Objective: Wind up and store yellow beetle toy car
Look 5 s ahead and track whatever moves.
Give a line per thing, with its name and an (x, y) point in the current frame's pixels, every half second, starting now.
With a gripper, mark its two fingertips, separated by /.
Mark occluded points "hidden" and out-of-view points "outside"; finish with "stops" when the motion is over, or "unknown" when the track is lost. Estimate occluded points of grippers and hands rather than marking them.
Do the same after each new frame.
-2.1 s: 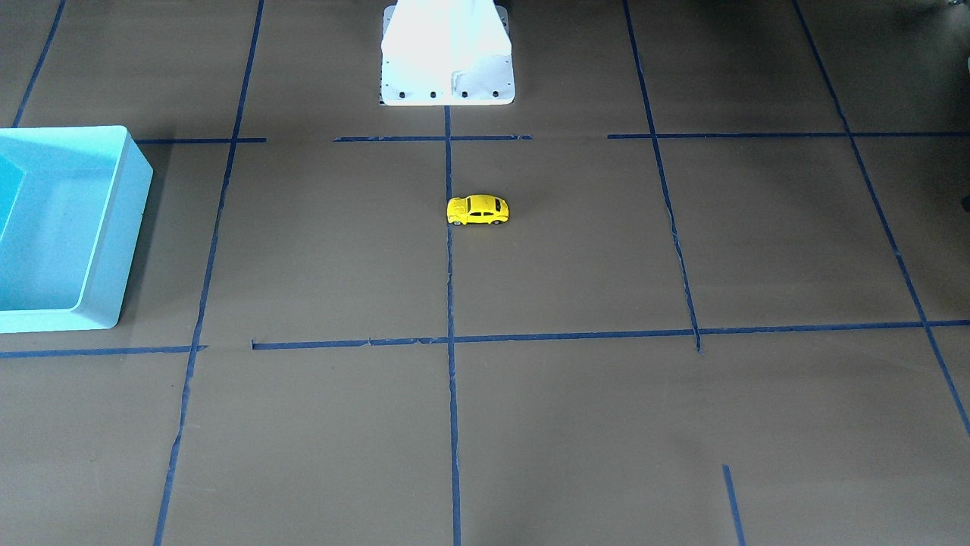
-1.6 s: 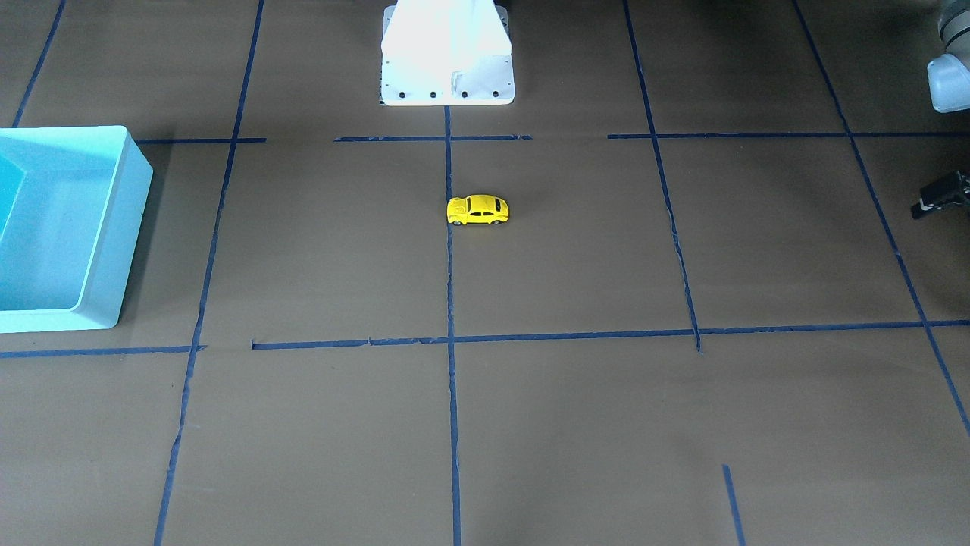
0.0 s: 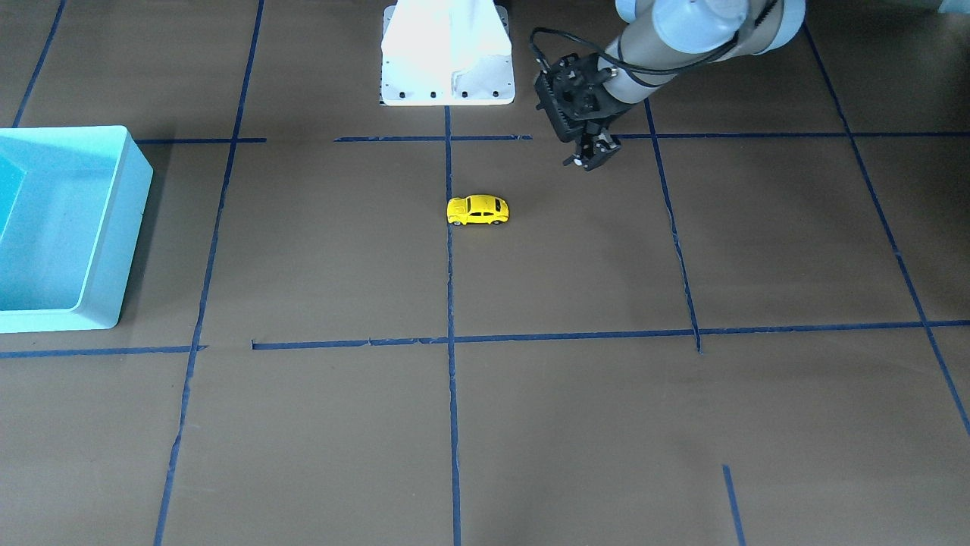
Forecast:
yellow beetle toy car: (477, 209) (477, 209) (477, 209) (477, 209) (477, 209) (477, 209) (477, 209) (477, 209) (479, 208) (468, 216) (451, 229)
robot's left gripper: (549, 157)/(526, 106) (485, 174)/(468, 122) (470, 190)/(472, 142) (467, 204)/(474, 159) (469, 218)/(474, 175) (466, 230)/(469, 188) (459, 223)/(463, 181) (458, 225)/(462, 185) (458, 224)/(461, 193) (458, 224)/(459, 201) (435, 238)/(435, 214)

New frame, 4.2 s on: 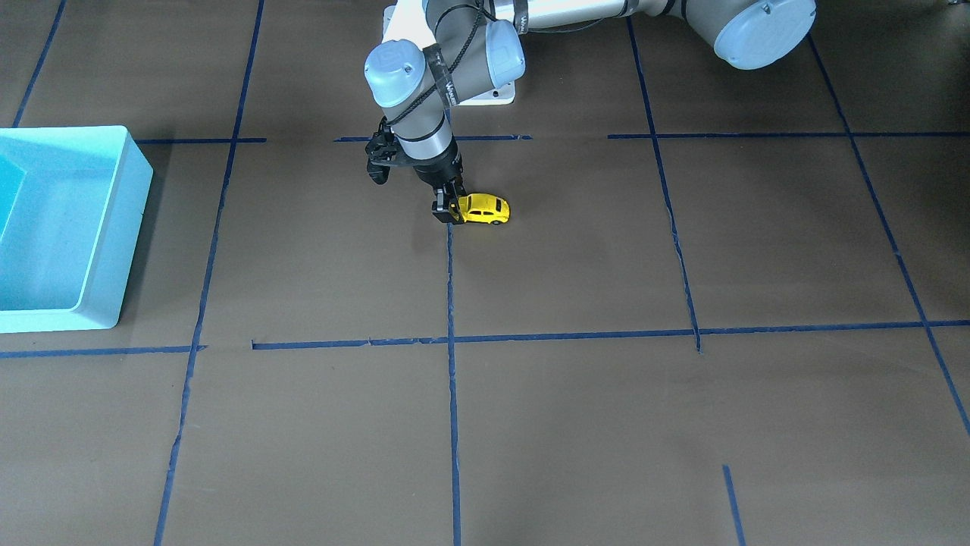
yellow beetle toy car: (479, 208) (462, 220) (445, 233) (444, 234) (443, 235) (443, 235) (447, 237) (453, 239) (461, 240) (470, 240) (480, 238)
robot's left gripper: (459, 221)/(461, 199) (454, 227)/(455, 204) (427, 244)/(427, 220) (421, 250)/(420, 226) (421, 247)/(420, 223) (424, 248)/(423, 223) (426, 251)/(425, 226) (434, 253)/(433, 229) (445, 253)/(443, 229) (453, 254)/(451, 229) (461, 253)/(459, 229)

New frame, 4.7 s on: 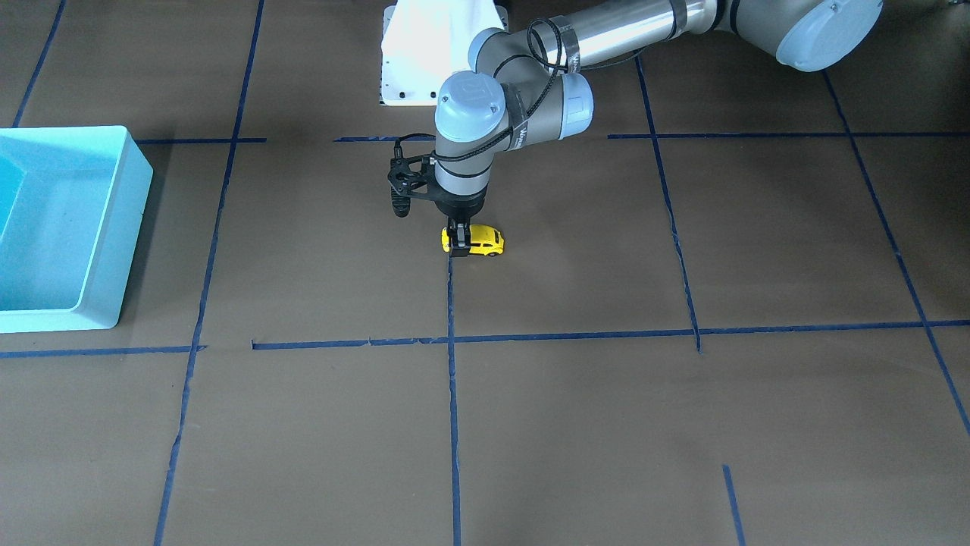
yellow beetle toy car: (473, 240) (484, 238) (495, 236) (504, 234) (510, 233) (519, 231) (528, 229) (540, 230) (550, 230) (556, 230) (532, 231)
robot's left gripper: (455, 253)/(453, 229) (466, 252)/(463, 228) (478, 250)/(475, 226) (485, 247)/(482, 224) (492, 246)/(489, 223) (500, 244)/(497, 221) (508, 244)/(505, 220) (521, 246)/(517, 222) (532, 246)/(527, 223) (539, 244)/(535, 221) (543, 245)/(538, 215)

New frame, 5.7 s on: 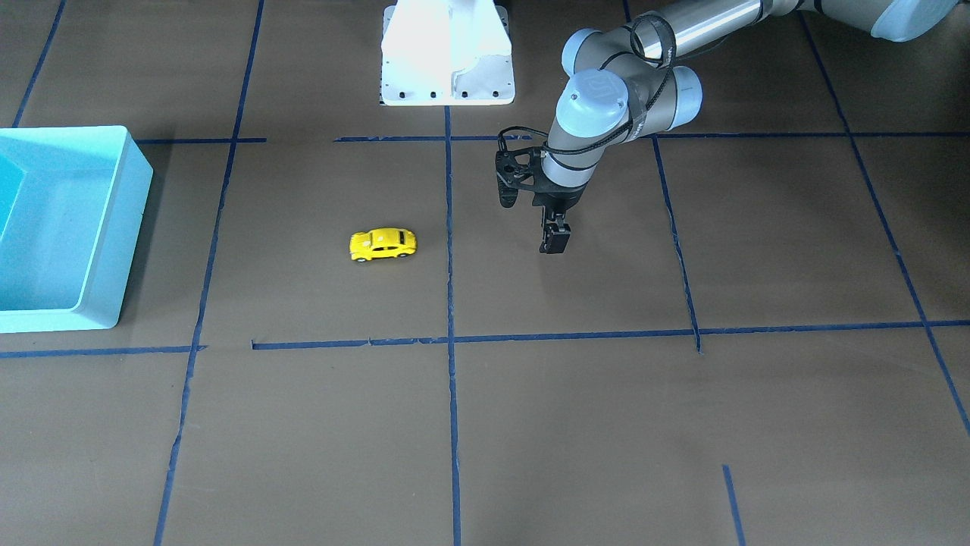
yellow beetle toy car: (383, 244) (294, 253) (228, 259) stops
robot's left gripper: (544, 249)/(538, 206) (545, 250)/(538, 207) (577, 256)/(565, 211) (695, 273)/(667, 227) (827, 270)/(783, 230) (944, 239)/(889, 212) outside/(959, 205) outside outside stops
robot's right gripper: outside outside outside outside outside outside outside (83, 227)/(35, 276) (171, 224)/(143, 276) (229, 209)/(220, 258) (235, 213)/(235, 257)

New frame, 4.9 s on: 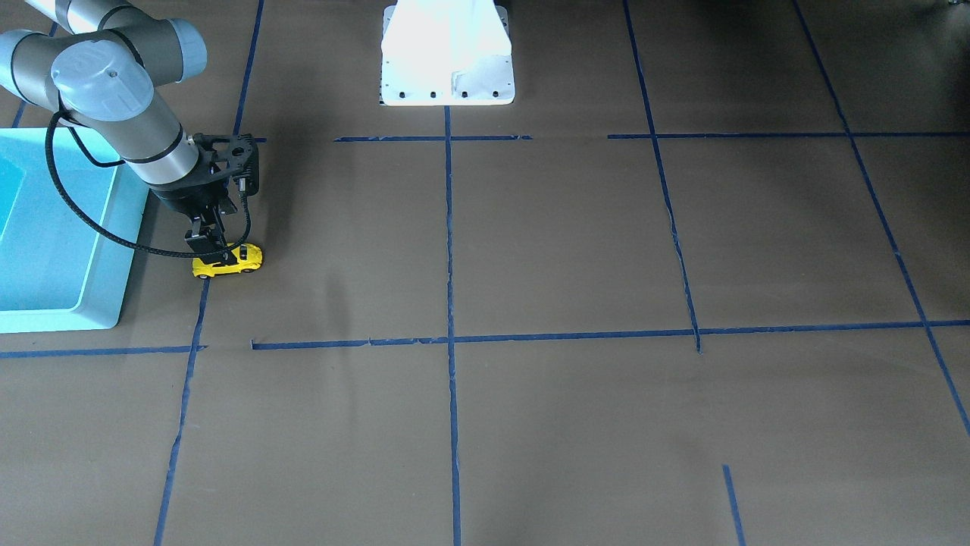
yellow beetle toy car: (227, 259) (227, 259) (227, 259) (227, 259) (227, 260) (226, 260) (225, 261) (181, 232) (125, 196) (88, 205) (52, 214)
robot's right gripper: (234, 212)/(233, 257) (238, 214)/(240, 258) (232, 218)/(233, 261) (227, 222)/(228, 266) (224, 228)/(224, 272) (225, 233)/(224, 273) (224, 245)/(223, 269) (209, 244)/(208, 265) (118, 180)/(111, 202) (35, 153)/(29, 176) (30, 197)/(24, 218)

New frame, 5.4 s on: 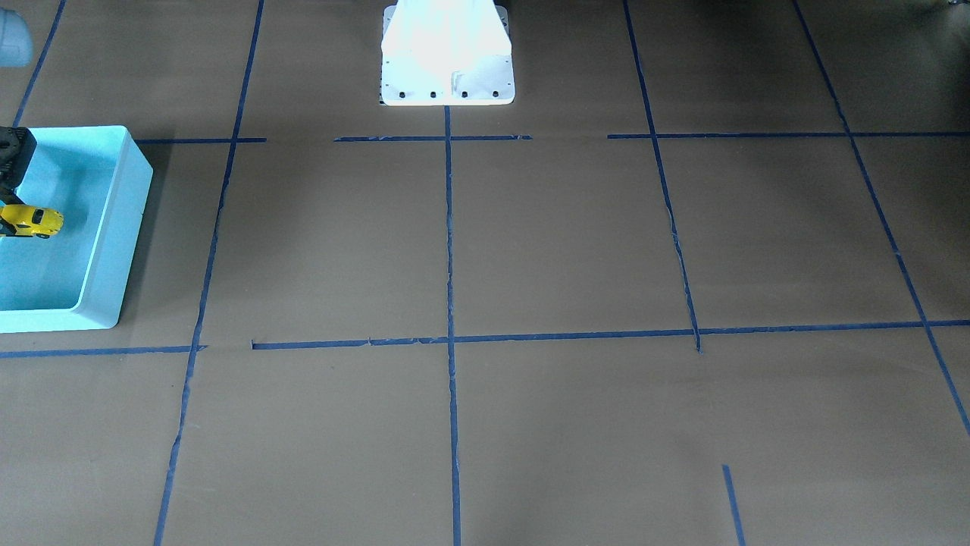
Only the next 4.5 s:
yellow beetle toy car: (24, 221) (38, 230) (50, 236) (54, 236) stops
robot's right gripper: (32, 209)/(24, 230) (44, 221)/(35, 242) (58, 224)/(50, 245) (62, 223)/(54, 244) (66, 211)/(52, 248) (50, 183)/(27, 230) outside outside outside outside

